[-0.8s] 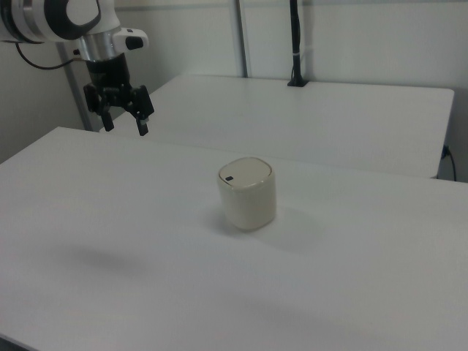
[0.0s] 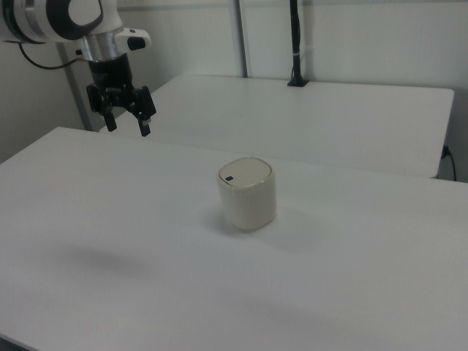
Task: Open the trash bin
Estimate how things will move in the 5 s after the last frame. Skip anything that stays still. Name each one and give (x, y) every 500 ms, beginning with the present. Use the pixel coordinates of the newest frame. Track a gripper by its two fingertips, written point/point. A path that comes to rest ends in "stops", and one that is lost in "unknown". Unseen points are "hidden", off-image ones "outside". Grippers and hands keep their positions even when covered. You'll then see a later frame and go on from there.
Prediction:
cream trash bin lid: (246, 171) (246, 171) (246, 171) (246, 171) (246, 171) (246, 171) (246, 171) (246, 171) (249, 165) (255, 155) (258, 150)
gripper: (146, 135)/(115, 131) (149, 135)/(119, 130) (144, 138)/(126, 135) (140, 136)/(137, 135) (180, 142)/(177, 141) (221, 155)/(219, 154) (239, 168)/(239, 168) (239, 176)/(239, 176) (234, 166)/(234, 166) (193, 142)/(192, 142) (161, 138)/(159, 138)

